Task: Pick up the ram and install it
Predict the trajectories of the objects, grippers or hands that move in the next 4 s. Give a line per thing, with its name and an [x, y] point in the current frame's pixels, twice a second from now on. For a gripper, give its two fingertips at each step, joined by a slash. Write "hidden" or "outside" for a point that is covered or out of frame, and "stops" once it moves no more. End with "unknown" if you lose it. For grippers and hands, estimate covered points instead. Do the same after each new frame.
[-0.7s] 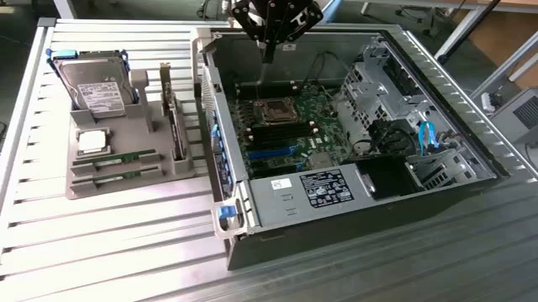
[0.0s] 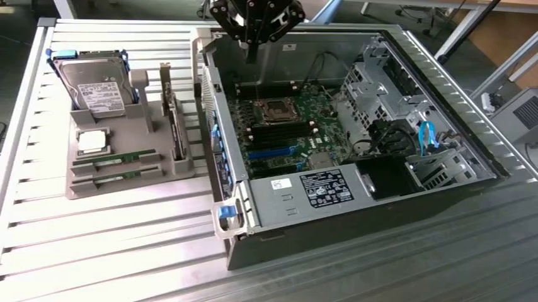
black robot gripper: [249, 63]/[254, 63] [243, 63]/[248, 63] [236, 63]/[241, 63] [228, 64]/[234, 64] [221, 64]/[226, 64] [213, 65]/[218, 65] [204, 65]/[209, 65] [195, 65]/[201, 65] [185, 65]/[191, 65]

